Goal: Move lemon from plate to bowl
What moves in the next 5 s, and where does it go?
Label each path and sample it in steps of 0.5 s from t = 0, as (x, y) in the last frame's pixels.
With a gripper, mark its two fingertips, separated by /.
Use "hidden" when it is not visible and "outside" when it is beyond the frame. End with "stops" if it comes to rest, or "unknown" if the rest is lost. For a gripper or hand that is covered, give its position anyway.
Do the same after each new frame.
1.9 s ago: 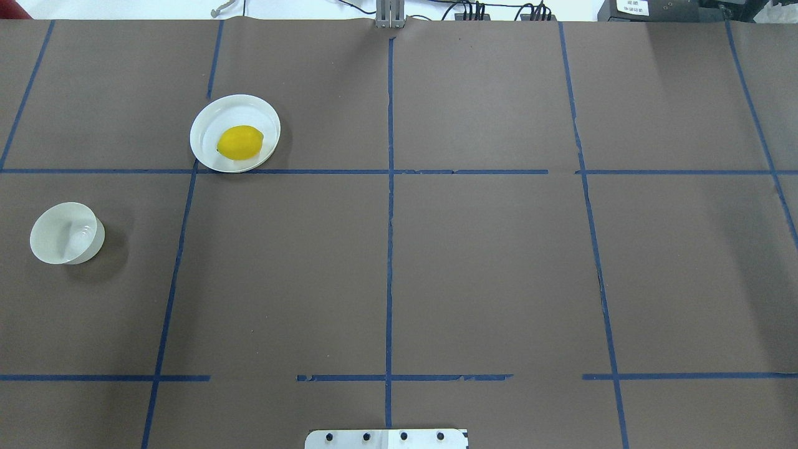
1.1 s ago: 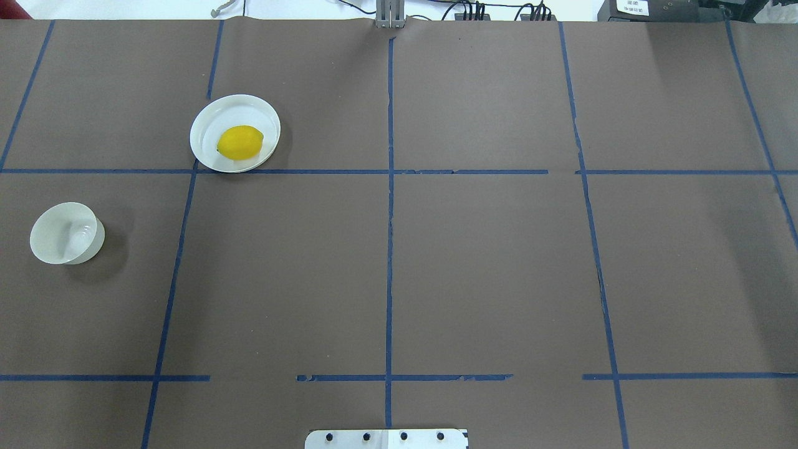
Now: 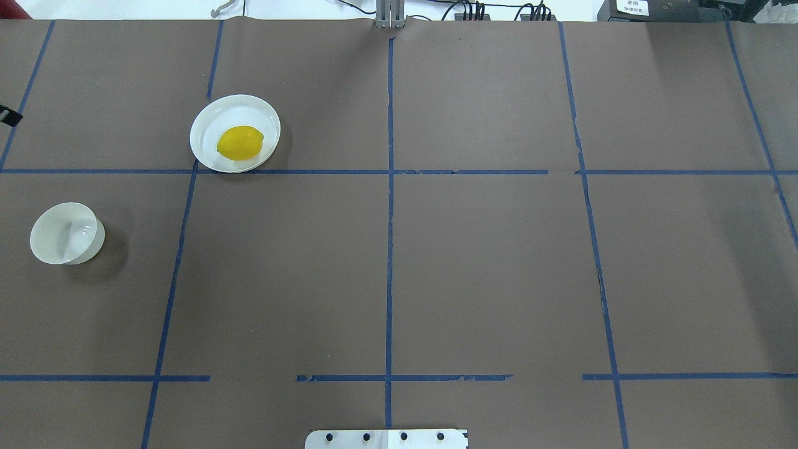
yellow lemon: (239, 142) (239, 142) (239, 142) (239, 142) (239, 141) (242, 140) (225, 125) (189, 102) (141, 134) (75, 184) (44, 207)
black robot gripper: (15, 123)/(20, 117) (93, 133)/(99, 126) (171, 142)/(179, 135) (226, 145)/(232, 135) (237, 152)/(240, 134) (243, 155)/(244, 132) (229, 137)/(228, 117) (200, 106)/(189, 100) (157, 131)/(142, 129) (94, 180)/(79, 182) (63, 204)/(48, 205)

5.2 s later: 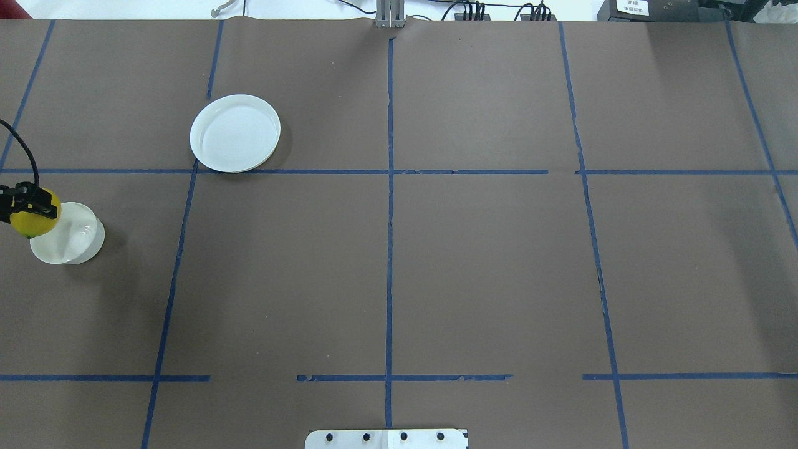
yellow lemon: (35, 215) (44, 219) (49, 224) (63, 240) stops
black robot gripper: (54, 211)/(39, 212) (63, 217)/(48, 218) (68, 221)/(53, 222) (73, 225)/(58, 230) (59, 218)/(45, 221) outside outside outside outside outside outside

